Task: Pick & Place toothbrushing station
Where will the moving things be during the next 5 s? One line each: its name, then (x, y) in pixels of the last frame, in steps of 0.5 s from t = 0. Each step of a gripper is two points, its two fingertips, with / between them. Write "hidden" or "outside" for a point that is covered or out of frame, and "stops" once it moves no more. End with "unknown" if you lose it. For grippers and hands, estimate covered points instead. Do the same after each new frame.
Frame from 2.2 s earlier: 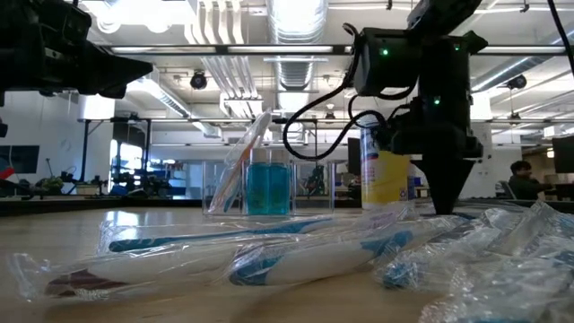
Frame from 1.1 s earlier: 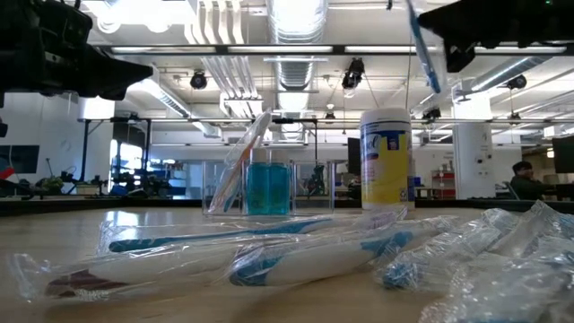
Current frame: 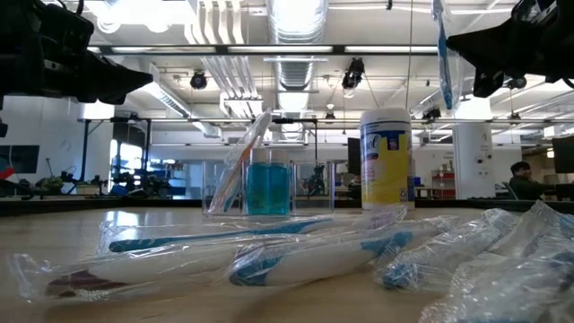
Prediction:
wrapped slim blue toothbrush: (444, 52) (430, 43) (360, 20) (320, 52) (297, 85) (300, 114) (303, 132) (304, 142) (304, 153) (303, 156) (301, 160)
robot's right gripper: (447, 42)/(447, 42) (435, 37)/(435, 37) (365, 3)/(365, 3) (309, 30)/(309, 30) (300, 75)/(300, 76) (304, 107)/(304, 107) (307, 126)/(307, 126) (308, 133)/(308, 133) (305, 139)/(305, 139) (302, 134)/(307, 136) (322, 57)/(326, 63)

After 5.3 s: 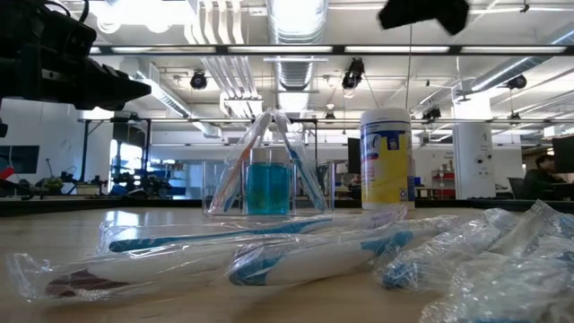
wrapped blue and white toothbrush: (544, 242) (544, 242) (544, 242) (545, 242) (551, 240) (549, 238) (549, 238) (549, 238) (549, 238) (528, 213) (488, 165)
robot's right gripper: (382, 20)/(383, 24) outside outside outside (554, 229)/(554, 229) (485, 200)/(485, 200) (512, 158)/(518, 161) (527, 200)/(550, 202) (543, 234)/(558, 229) (538, 231)/(538, 230) (438, 141)/(438, 141)

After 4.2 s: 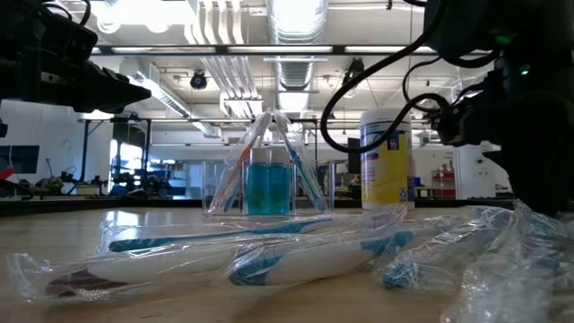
wrapped blue and white toothbrush: (549, 238) (514, 196) (442, 108) (417, 41) (429, 41) (444, 53) (458, 65) (430, 52) (354, 40) (326, 70) (314, 110)
robot's right gripper: (541, 233)/(549, 230) (518, 222)/(519, 221) (408, 80)/(408, 80) (408, 14)/(408, 14) (446, 13)/(446, 14) (463, 36)/(463, 36) (463, 50)/(462, 50) (440, 36)/(440, 36) (354, 8)/(354, 8) (305, 62)/(305, 62) (294, 105)/(294, 105)

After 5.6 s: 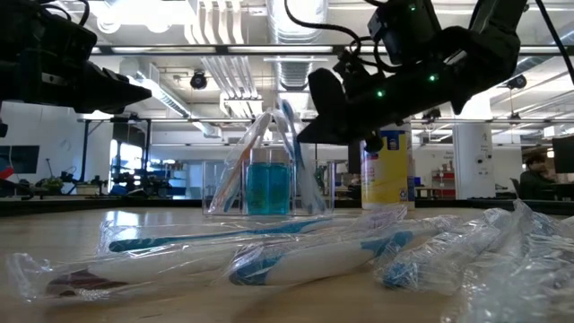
robot's left gripper: (147, 101)/(146, 101) (147, 101)/(146, 101) (147, 102)/(146, 102) (147, 101)/(146, 101) (143, 83)/(142, 83) (154, 63)/(154, 63) (157, 59)/(157, 59) (157, 69)/(156, 69) (159, 59)/(159, 59) (207, 46)/(206, 45) (250, 77)/(247, 68)
robot's right gripper: (300, 137)/(300, 137) (299, 142)/(300, 142) (311, 116)/(317, 121) (371, 24)/(370, 25) (429, 33)/(428, 33) (437, 53)/(436, 53) (440, 53)/(440, 53) (448, 42)/(448, 42) stops

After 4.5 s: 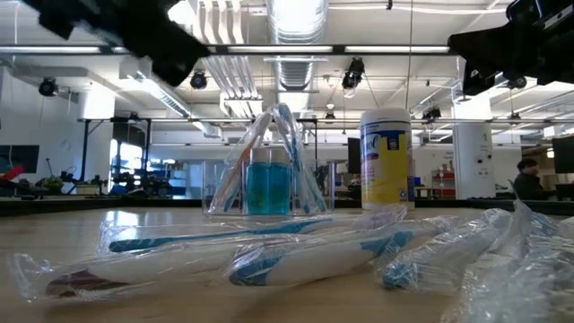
wrapped teal and white toothbrush: (253, 231) (253, 231) (253, 231) (255, 230) (256, 230) (258, 230) (239, 184) (175, 69) (122, 13) (109, 39) (104, 36)
robot's left gripper: (207, 46)/(206, 45) (250, 77)/(247, 68) (249, 126)/(246, 108) (270, 201)/(272, 205) (284, 228)/(288, 238) (273, 252)/(276, 263) (263, 240)/(263, 242) (215, 30)/(214, 28) outside (126, 10)/(124, 8) (114, 10)/(112, 8)

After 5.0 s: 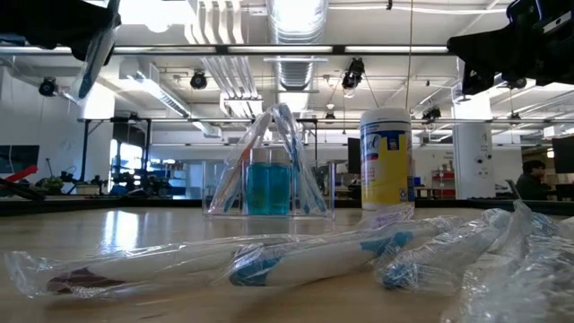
wrapped teal and white toothbrush: (104, 36) (93, 16) (95, 35) (98, 20) (110, 7) (109, 4) (129, 1) (165, 3) (211, 19) (241, 60) (249, 97)
robot's left gripper: (114, 10)/(112, 8) outside (98, 23)/(97, 22) (103, 6)/(101, 5) outside outside outside outside outside (242, 47)/(241, 46) (254, 91)/(253, 91)

